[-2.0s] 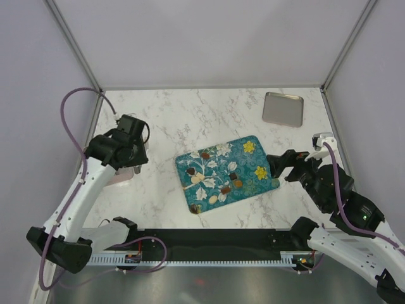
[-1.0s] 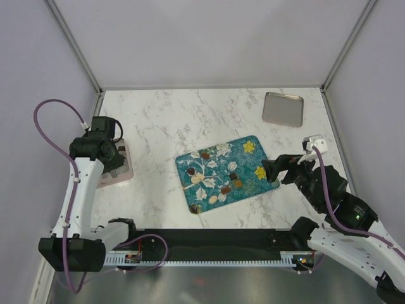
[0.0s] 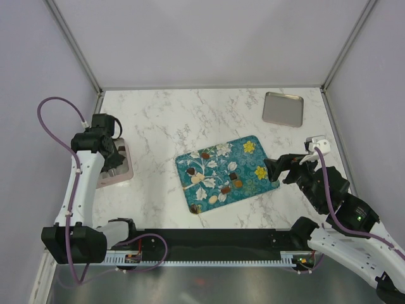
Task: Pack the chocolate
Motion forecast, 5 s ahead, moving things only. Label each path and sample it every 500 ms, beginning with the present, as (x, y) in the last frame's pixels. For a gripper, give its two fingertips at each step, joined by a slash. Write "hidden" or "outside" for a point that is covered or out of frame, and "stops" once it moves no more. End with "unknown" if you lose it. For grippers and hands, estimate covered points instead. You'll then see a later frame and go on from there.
metal tongs: (109, 158) (116, 154) (147, 146) (182, 154) (196, 161) (197, 164) (196, 166) (193, 166) (189, 162) (121, 144) (105, 160)
robot's left gripper: (107, 171)/(115, 168) (106, 163)/(114, 160) (152, 155)/(159, 155) (182, 162)/(191, 164) (189, 167)/(197, 169) (191, 169)/(198, 171) (189, 172)/(197, 174) (188, 174)/(194, 176) (184, 172)/(190, 173) (126, 149)/(132, 146) (105, 168)/(110, 165)
robot's right gripper: (265, 159)/(288, 154) (266, 158)/(289, 154) (266, 154)/(290, 151) (267, 153)/(291, 151) (266, 153)/(290, 151) (266, 153)/(290, 151) (267, 153)/(291, 151) (267, 153)/(291, 151) (268, 154)/(292, 151) (266, 154)/(289, 150) (258, 158)/(280, 151)

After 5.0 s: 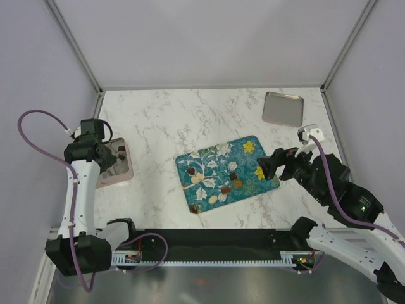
metal tongs: (104, 161) (101, 164) (100, 164) (102, 160) (128, 143) (179, 158) (179, 170) (178, 176) (176, 173) (176, 166) (152, 155)
dark chocolate: (190, 171) (190, 171) (190, 171) (190, 171) (190, 171) (190, 171) (190, 171) (190, 171) (188, 165) (186, 157) (167, 144)
robot's left gripper: (104, 169)/(109, 165) (99, 171)/(104, 168) (99, 173)/(105, 169) (99, 168)/(106, 164) (124, 147)/(131, 145) (172, 164)/(178, 165) (170, 174)/(177, 176) (168, 181)/(175, 183) (168, 184)/(174, 186) (168, 178)/(174, 179) (142, 160)/(148, 158)
robot's right gripper: (258, 158)/(280, 152) (258, 158)/(279, 152) (258, 158)/(280, 152) (259, 158)/(280, 152) (261, 152)/(284, 147) (265, 146)/(290, 145) (262, 145)/(287, 144) (263, 145)/(288, 145) (262, 145)/(286, 144) (261, 146)/(285, 145) (256, 151)/(279, 148)

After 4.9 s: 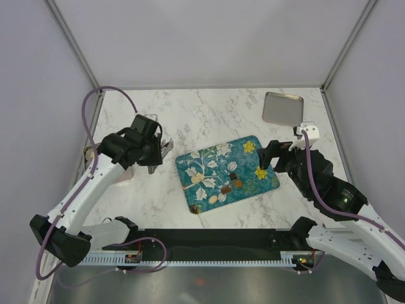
metal tongs: (161, 155) (124, 157) (119, 165) (120, 168) (120, 167) (119, 161) (126, 153) (162, 172) (183, 184) stops
dark chocolate: (167, 144) hidden hidden hidden hidden hidden (122, 171) hidden hidden hidden hidden
robot's left gripper: (155, 161)/(161, 161) (122, 168)/(128, 165) (117, 175)/(123, 172) (117, 178)/(123, 175) (117, 178)/(124, 175) (116, 176)/(124, 172) (120, 161)/(127, 158) (164, 174)/(171, 175) (173, 188)/(182, 191) (172, 190)/(181, 193) (173, 191)/(181, 194)
robot's right gripper: (258, 149)/(282, 147) (253, 154)/(275, 150) stops

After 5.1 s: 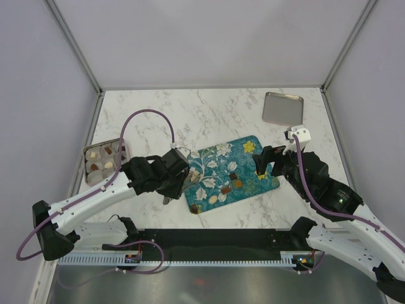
metal tongs: (184, 186) (182, 184) (168, 172) (124, 158) (106, 164) (101, 166) (102, 163) (119, 154) (173, 163) (201, 181) (214, 192)
white oval chocolate: (194, 179) (192, 178) hidden hidden hidden hidden hidden (107, 175) hidden hidden (107, 175)
robot's left gripper: (173, 192)/(180, 194) (172, 191)/(178, 193) (161, 180)/(167, 180) (120, 168)/(127, 165) (108, 175)/(115, 170) (106, 177)/(113, 172) (108, 176)/(114, 172) (117, 158)/(123, 155) (180, 174)/(186, 175) (207, 190)/(215, 194) (206, 196)/(214, 201)
robot's right gripper: (254, 155)/(277, 150) (254, 155)/(277, 150) (254, 155)/(277, 150) (250, 156)/(272, 151) (248, 158)/(269, 152) (247, 160)/(268, 153) (248, 160)/(269, 152) (251, 158)/(272, 151) (262, 150)/(286, 147) (278, 142)/(303, 142) (279, 142)/(305, 143)

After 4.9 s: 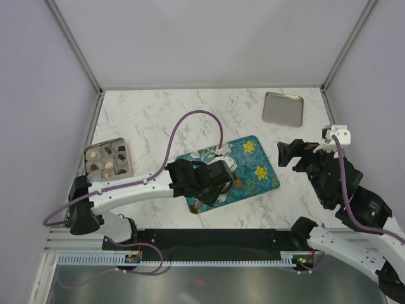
metal tongs: (215, 192) (213, 196) (211, 197) (189, 174) (159, 148) (114, 159) (105, 168) (106, 167) (104, 177) stops
robot's left gripper: (206, 195)/(214, 200) (205, 199)/(213, 204) (201, 201)/(208, 206) (193, 180)/(198, 181) (153, 155)/(158, 153) (115, 169)/(119, 165) (106, 176)/(110, 172) (107, 176)/(112, 172) (108, 185)/(112, 181) stops
robot's right gripper: (279, 142)/(305, 142) (279, 143)/(305, 143) (278, 143)/(303, 143) (273, 144)/(298, 144) (267, 146)/(290, 144) (255, 149)/(277, 144) (246, 153)/(267, 146) (246, 153)/(267, 146) (249, 155)/(270, 147) (255, 156)/(275, 146) (255, 156)/(276, 146)

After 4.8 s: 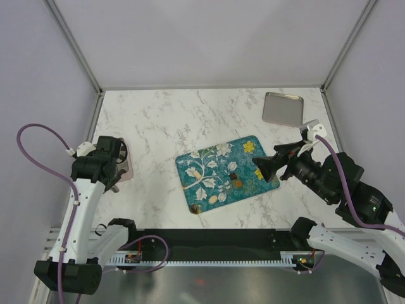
metal tongs: (103, 177) (103, 176) (104, 171) (109, 153) (134, 131) (156, 113) (158, 121) (162, 119) stops
robot's left gripper: (105, 186)/(110, 182) (105, 187)/(110, 181) (103, 178)/(108, 173) (121, 158)/(127, 153) (139, 135)/(146, 132) (152, 121)/(158, 119) (155, 128)/(161, 126) (160, 131)/(168, 130) (156, 130)/(172, 128) (164, 113)/(182, 112) (168, 140)/(185, 144)
robot's right gripper: (253, 157)/(274, 146) (257, 157)/(278, 146) (259, 155)/(280, 146) (259, 152)/(282, 144) (255, 146)/(279, 142) (257, 141)/(282, 138) (250, 141)/(276, 137) (247, 142)/(271, 138) (243, 143)/(267, 139) (233, 126)/(256, 125) (261, 94)/(278, 98)

